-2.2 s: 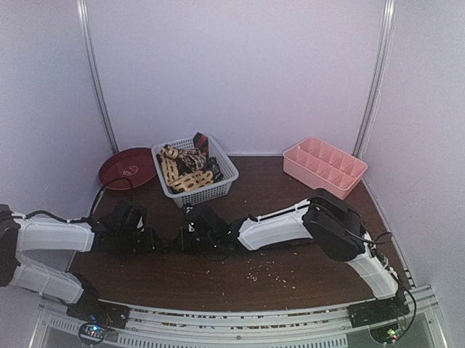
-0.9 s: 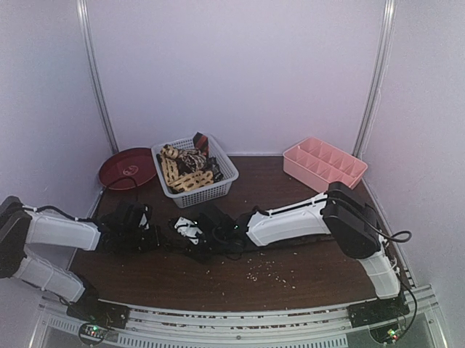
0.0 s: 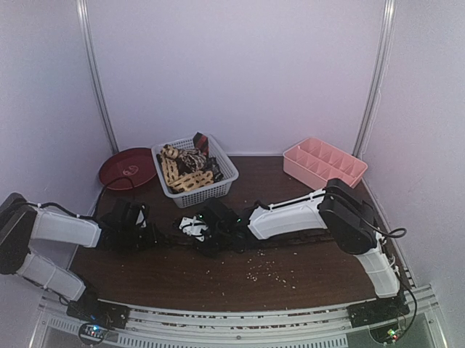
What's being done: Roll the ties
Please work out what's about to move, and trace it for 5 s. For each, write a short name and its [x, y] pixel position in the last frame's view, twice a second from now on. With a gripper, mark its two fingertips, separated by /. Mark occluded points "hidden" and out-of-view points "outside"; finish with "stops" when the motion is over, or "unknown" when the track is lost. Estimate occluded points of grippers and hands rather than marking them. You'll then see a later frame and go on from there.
left gripper: [166, 239]/[165, 236] [165, 239]/[164, 236] [164, 239]/[163, 236] [163, 238]/[162, 235] [164, 238]/[163, 234] [171, 236]/[170, 232] [169, 233]/[167, 228] [158, 235]/[157, 227] [160, 239]/[159, 231] [173, 239]/[172, 233] [184, 239]/[183, 235]
right gripper: [196, 251]/[198, 242] [196, 251]/[198, 242] [191, 248]/[192, 239] [181, 235]/[181, 230] [177, 246]/[177, 241] [175, 245]/[175, 240] [173, 245]/[173, 240] [173, 245]/[173, 240] [174, 246]/[175, 241] [178, 247]/[178, 242] [181, 248]/[182, 242]

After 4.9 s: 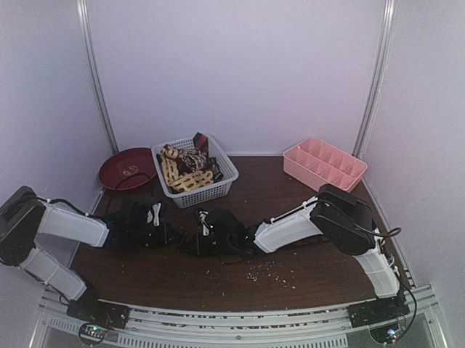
left gripper: [183, 239]/[182, 234] [186, 240]/[185, 237] [188, 241]/[187, 238] [188, 242]/[187, 238] [186, 243]/[185, 239] [182, 244]/[181, 240] [181, 246]/[180, 241] [186, 249]/[185, 245] [190, 251]/[189, 246] stops
right gripper: [180, 249]/[181, 244] [186, 245]/[185, 235] [189, 244]/[187, 231] [188, 246]/[188, 236] [187, 248]/[188, 240] [185, 249]/[186, 243] [186, 250]/[187, 245] [190, 251]/[191, 245] [193, 251]/[194, 245] [199, 246]/[198, 239] [195, 250]/[196, 243]

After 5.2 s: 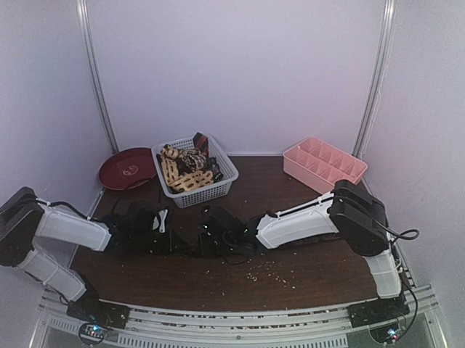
dark patterned tie: [279, 240] [279, 240] [279, 240] [281, 240] [283, 240] [285, 240] [287, 240] stops
left gripper: [189, 249]/[188, 244] [178, 245]/[177, 240] [185, 251]/[183, 245] [189, 249]/[188, 244] [193, 248]/[192, 244] [198, 246]/[198, 242] [204, 244]/[203, 240] [209, 242]/[209, 238] [213, 240]/[212, 236] [214, 235]/[213, 232] [214, 233]/[212, 229]
right gripper: [193, 252]/[194, 246] [193, 252]/[194, 246] [195, 252]/[195, 246] [198, 251]/[199, 246] [199, 251]/[200, 245] [203, 250]/[204, 245] [207, 250]/[208, 245] [210, 250]/[212, 242] [214, 250]/[218, 236] [217, 249]/[219, 238] [219, 249]/[221, 240]

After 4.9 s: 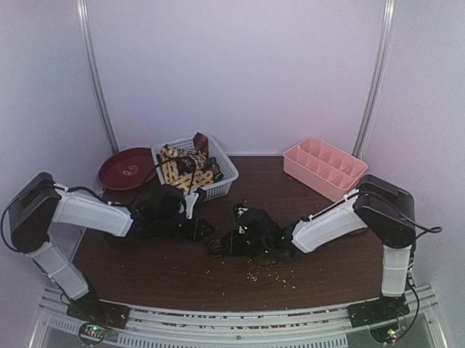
left gripper: [215, 231]/[213, 228] [210, 242]/[210, 237] [205, 253]/[208, 247] [205, 255]/[209, 248] [201, 253]/[205, 247] [198, 254]/[203, 248] [194, 254]/[199, 248] [196, 237]/[201, 232] [196, 247]/[199, 242] [203, 251]/[205, 246] [206, 252]/[208, 246]

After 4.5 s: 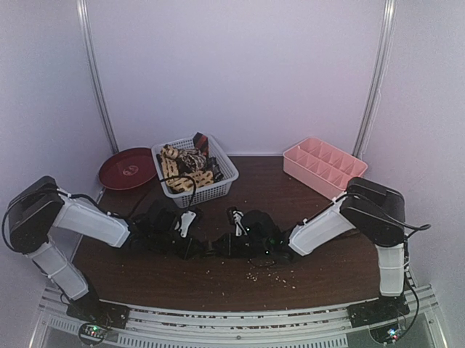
dark patterned tie: [286, 241] [287, 241] [287, 241] [287, 241] [288, 241] [289, 241] [289, 241] [290, 240] [292, 240] [294, 239] [295, 239]
left gripper: [203, 252]/[206, 246] [206, 252]/[208, 246] [203, 252]/[205, 246] [199, 252]/[200, 246] [202, 251]/[202, 246] [206, 251]/[206, 246] [206, 251]/[206, 246] [209, 251]/[209, 245] [214, 249]/[213, 244] [217, 248]/[217, 243] [220, 247]/[220, 242]
right gripper: [212, 249]/[212, 243] [215, 248]/[215, 241] [209, 249]/[210, 240] [212, 249]/[213, 242] [214, 249]/[214, 242] [217, 248]/[217, 242] [218, 247]/[218, 241] [220, 247]/[220, 240] [224, 246]/[224, 240] [228, 246]/[228, 239] [231, 245]/[231, 239]

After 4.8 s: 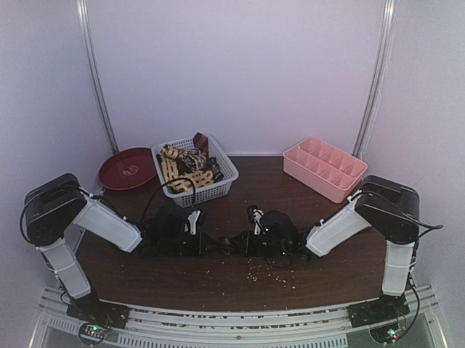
left gripper: [219, 247]/[219, 243] [221, 246]/[221, 242] [223, 245]/[223, 241] [221, 245]/[221, 241] [216, 248]/[216, 243] [217, 252]/[217, 248] [222, 252]/[221, 248] [224, 251]/[223, 246] [226, 249]/[226, 244] [229, 247]/[229, 242] [231, 246]/[231, 241]
right gripper: [230, 246]/[230, 239] [231, 245]/[231, 239] [232, 244]/[232, 238] [232, 244]/[232, 237] [231, 243]/[231, 236] [231, 244]/[231, 237] [231, 245]/[231, 238] [233, 245]/[233, 239] [237, 245]/[237, 239] [241, 244]/[241, 239] [244, 243]/[244, 237]

